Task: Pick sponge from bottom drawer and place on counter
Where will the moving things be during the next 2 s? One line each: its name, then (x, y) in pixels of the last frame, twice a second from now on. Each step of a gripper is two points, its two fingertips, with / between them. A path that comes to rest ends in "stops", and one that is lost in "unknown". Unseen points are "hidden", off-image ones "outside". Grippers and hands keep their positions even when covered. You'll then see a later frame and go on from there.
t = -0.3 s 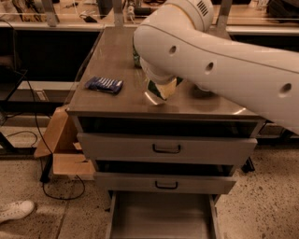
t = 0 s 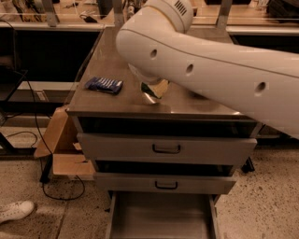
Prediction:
green and yellow sponge: (154, 86) (148, 86) (143, 91) stops
robot gripper: (159, 95)/(156, 82) (154, 93)/(151, 82) (151, 97)/(148, 86) stops

